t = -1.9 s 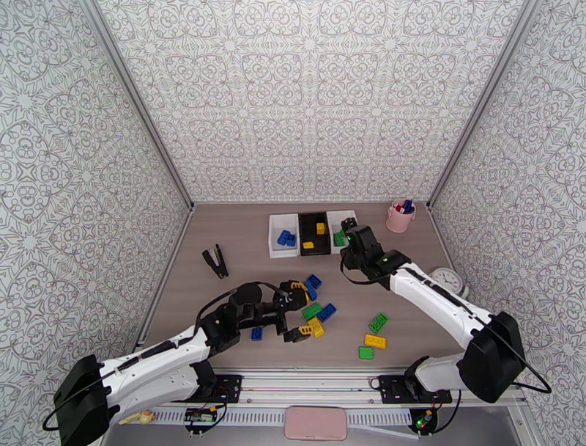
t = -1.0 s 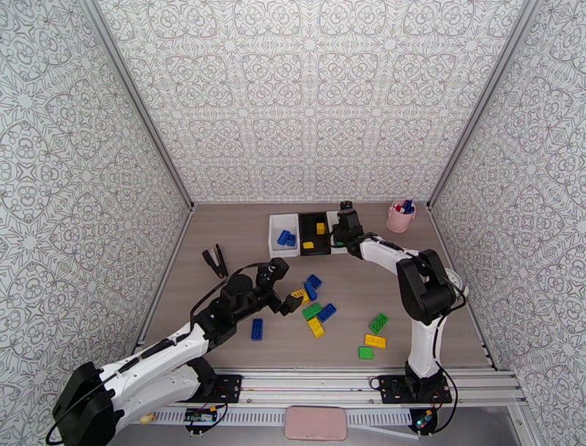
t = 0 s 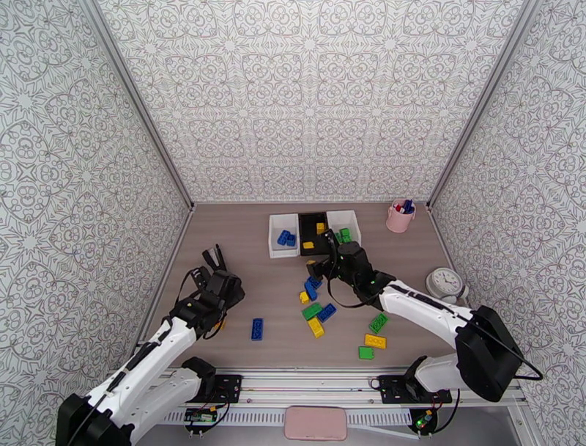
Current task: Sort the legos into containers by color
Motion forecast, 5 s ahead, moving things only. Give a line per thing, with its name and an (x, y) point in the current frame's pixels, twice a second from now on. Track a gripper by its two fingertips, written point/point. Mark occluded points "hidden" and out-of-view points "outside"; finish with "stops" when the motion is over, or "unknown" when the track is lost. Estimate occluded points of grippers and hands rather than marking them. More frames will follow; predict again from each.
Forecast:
square yellow lego brick: (219, 324) (219, 324) (219, 324) (219, 324) hidden hidden hidden hidden hidden (319, 236) (319, 236)
left gripper: (207, 288)/(233, 302) (201, 312)/(226, 324) (210, 318)/(224, 326) (212, 319)/(224, 325) (220, 306)/(232, 313) (241, 279)/(254, 285) (273, 257)/(286, 261) (306, 234)/(319, 237) (307, 230)/(324, 233) (302, 227)/(325, 231) (298, 250)/(317, 272)
right gripper: (311, 263)/(330, 248) (312, 267)/(331, 251) (314, 270)/(333, 254) (315, 271)/(336, 255) (317, 272)/(340, 257) (319, 276)/(344, 260) (324, 277)/(350, 263) (328, 278)/(355, 265) (336, 275)/(364, 266) (346, 273)/(375, 268) (368, 299)/(396, 293)

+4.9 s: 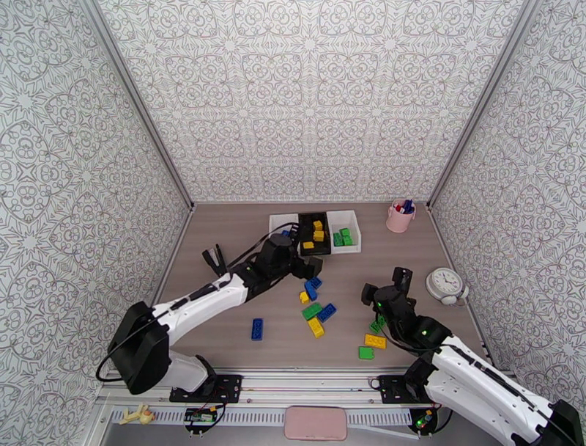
left gripper: (296, 245)/(316, 264) (307, 269)/(321, 299) (314, 286)/(320, 328) (316, 287)/(320, 329) (315, 287)/(320, 328) (310, 285)/(319, 323) (299, 281)/(316, 310) (296, 280)/(315, 306) (282, 283)/(302, 306) (265, 287)/(286, 306) (252, 294)/(273, 308)
right gripper: (367, 295)/(396, 289) (370, 315)/(395, 306) (369, 323)/(386, 318) (371, 322)/(384, 324) (371, 319)/(384, 321) (366, 300)/(379, 301) (356, 257)/(368, 257) (341, 230)/(352, 230) (332, 234)/(347, 230) (325, 244)/(344, 235) (320, 254)/(342, 240)

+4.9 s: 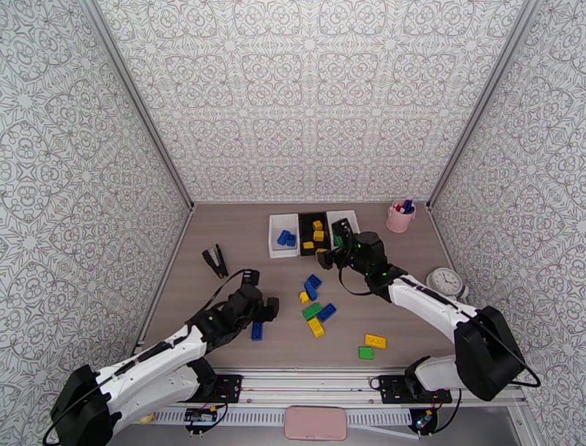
long blue lego brick: (257, 329) (257, 329) (257, 329) (257, 326) hidden hidden hidden hidden (282, 232) stops
left gripper: (252, 290)/(274, 306) (251, 308)/(270, 317) (251, 326)/(266, 328) (251, 323)/(264, 324) (257, 302)/(270, 304) (267, 264)/(280, 266) (274, 237)/(286, 239) (277, 231)/(290, 234) (274, 231)/(294, 237) (270, 248)/(291, 262) (262, 271)/(283, 294)
right gripper: (320, 252)/(342, 239) (322, 259)/(344, 246) (325, 266)/(347, 253) (324, 270)/(348, 256) (319, 276)/(344, 262) (311, 283)/(335, 268) (305, 283)/(330, 269) (305, 278)/(330, 264) (310, 277)/(335, 264) (310, 278)/(331, 266) (304, 280)/(321, 270)

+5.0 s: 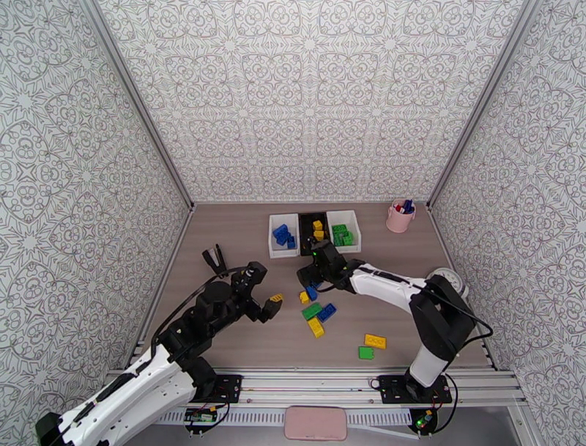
left gripper: (262, 273)/(283, 296) (270, 282)/(286, 313) (271, 284)/(288, 315) (272, 284)/(288, 316) (272, 283)/(288, 315) (271, 282)/(287, 314) (269, 281)/(286, 312) (268, 280)/(286, 311) (266, 278)/(285, 308) (265, 279)/(285, 306) (263, 281)/(286, 300)
right gripper: (303, 280)/(320, 271) (306, 282)/(321, 277) (308, 283)/(321, 277) (308, 283)/(321, 277) (309, 283)/(322, 277) (311, 282)/(323, 277) (310, 277)/(321, 272) (304, 265)/(315, 261) (292, 242)/(303, 238) (291, 233)/(304, 228) (301, 235)/(318, 228)

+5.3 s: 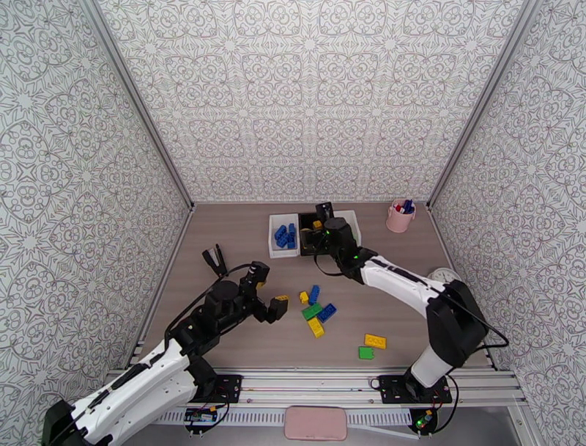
long blue lego brick: (314, 295) (314, 295) (314, 295) (314, 295) (314, 295) (314, 295) hidden hidden hidden (285, 238) (285, 238)
left gripper: (262, 282)/(287, 297) (285, 268)/(306, 287) (305, 280)/(322, 287) (307, 285)/(322, 291) (308, 290)/(321, 294) (309, 292)/(320, 295) (301, 279)/(311, 282) (286, 257)/(296, 260) (273, 235)/(282, 238) (278, 234)/(288, 237) (270, 228)/(289, 233)
right gripper: (306, 236)/(326, 228) (327, 264)/(352, 258) (335, 282)/(362, 273) (338, 286)/(363, 276) (340, 291)/(364, 279) (340, 292)/(364, 280) (330, 287)/(354, 275) (314, 278)/(338, 266) (298, 270)/(322, 258) (298, 271)/(322, 258) (304, 275)/(328, 262)

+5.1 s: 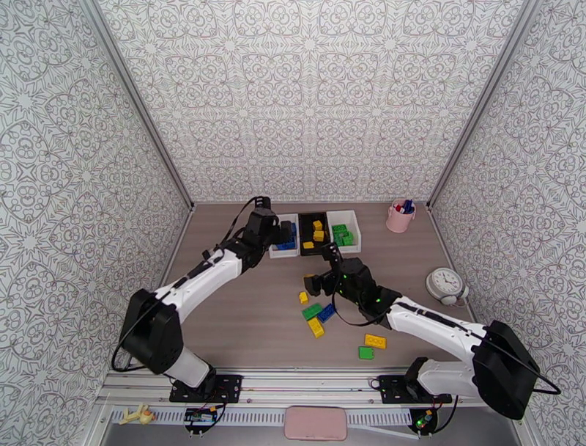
small yellow lego brick: (304, 297) hidden hidden hidden hidden hidden hidden hidden hidden (310, 235) (310, 235)
left gripper: (268, 227)/(289, 232) (251, 236)/(275, 242) (234, 246)/(261, 253) (224, 255)/(252, 263) (241, 262)/(267, 274) (258, 270)/(283, 286) (273, 276)/(296, 295) (281, 275)/(300, 299) (288, 284)/(306, 318) (297, 296)/(308, 336) (303, 305)/(306, 346)
right gripper: (306, 276)/(329, 263) (303, 284)/(322, 275) (299, 293)/(315, 286) (298, 295)/(310, 291) (302, 277)/(314, 273) (307, 258)/(318, 256) (310, 241)/(320, 239) (310, 238)/(321, 236) (330, 264)/(349, 259) (347, 297)/(370, 289) (355, 329)/(378, 320)

